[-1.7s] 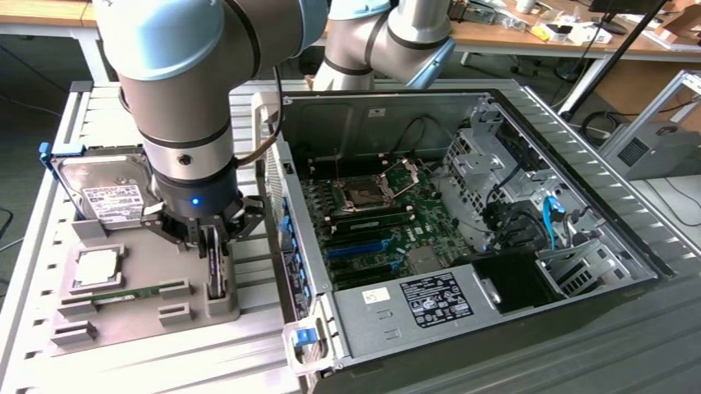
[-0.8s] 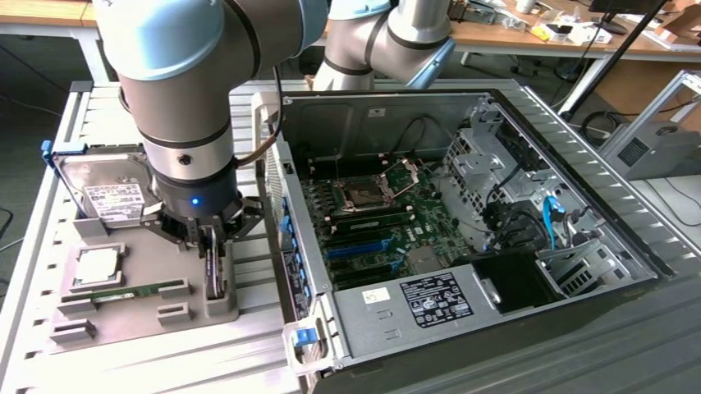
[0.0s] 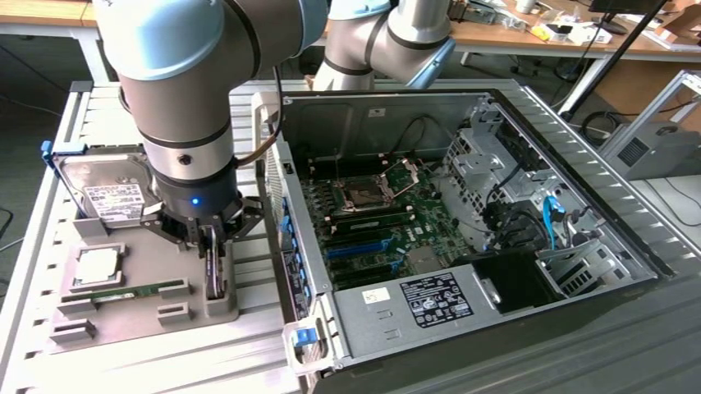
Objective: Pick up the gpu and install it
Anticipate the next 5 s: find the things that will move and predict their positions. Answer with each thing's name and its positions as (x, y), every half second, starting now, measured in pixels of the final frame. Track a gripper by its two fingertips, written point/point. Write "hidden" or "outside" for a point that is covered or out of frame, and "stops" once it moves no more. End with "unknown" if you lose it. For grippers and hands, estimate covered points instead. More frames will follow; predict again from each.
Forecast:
black graphics card: (212, 247) (212, 247) (212, 247) (213, 246) (213, 244) (213, 239) (211, 231) (209, 223) (206, 211) (204, 198) (201, 184)
gripper: (248, 231)/(235, 232) (248, 231)/(235, 232) (248, 231)/(235, 232) (248, 231)/(235, 232) (248, 229)/(235, 230) (247, 222)/(234, 223) (246, 214)/(232, 215) (244, 203)/(230, 205) (242, 190)/(228, 191) (241, 176)/(225, 177) (239, 163)/(223, 164)

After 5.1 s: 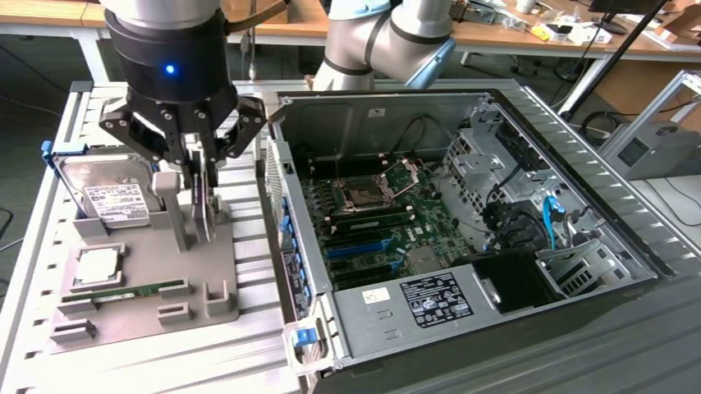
black graphics card: (200, 182) (198, 166) (195, 154) (193, 142) (191, 130) (189, 116) (187, 101) (184, 87) (182, 73) (195, 72) (214, 70)
gripper: (239, 160)/(223, 161) (237, 146)/(220, 147) (235, 134)/(218, 135) (233, 122)/(216, 123) (232, 108)/(214, 108) (230, 96)/(211, 96) (228, 82)/(209, 82) (226, 64)/(206, 64) (224, 48)/(203, 48) (229, 46)/(208, 46) (248, 46)/(228, 46)

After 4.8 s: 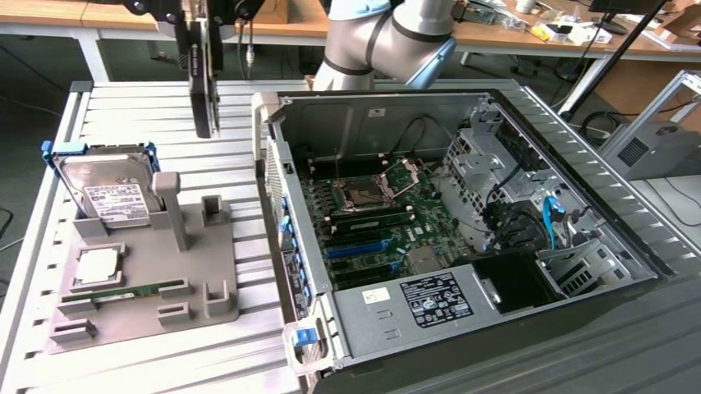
black graphics card: (203, 71) (232, 69) (260, 67) (288, 66) (315, 65) (341, 65) (364, 65) (386, 65) (409, 65) (430, 65) (438, 66)
gripper: (240, 46)/(219, 46) (262, 46)/(243, 46) (287, 46)/(268, 46) (313, 46)/(295, 46) (336, 46)/(318, 46) (359, 46)/(342, 45) (381, 46)/(364, 45) (401, 46)/(386, 45) (422, 46)/(406, 45) (443, 46)/(428, 45) (455, 46)/(441, 45)

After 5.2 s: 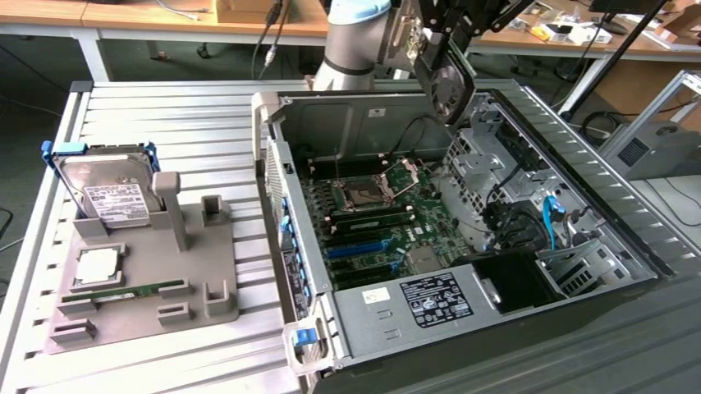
black graphics card: (441, 67) (438, 76) (434, 82) (432, 90) (429, 98) (425, 108) (423, 115) (420, 120) (417, 126) (414, 134) (412, 137)
gripper: (455, 46)/(441, 45) (452, 54)/(438, 54) (450, 62)/(436, 62) (447, 69)/(433, 69) (445, 76)/(431, 76) (442, 83)/(429, 83) (440, 91)/(427, 91) (437, 98)/(424, 98) (435, 104)/(422, 105) (433, 111)/(420, 112) (431, 117)/(418, 118)

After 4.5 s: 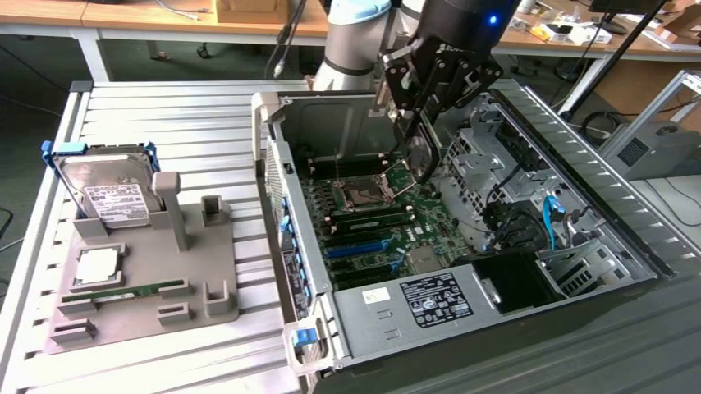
gripper: (433, 111)/(420, 112) (431, 117)/(418, 118) (430, 118)/(418, 118) (430, 118)/(418, 118) (430, 118)/(418, 118) (430, 118)/(418, 118) (431, 120)/(418, 120) (430, 121)/(418, 123) stops

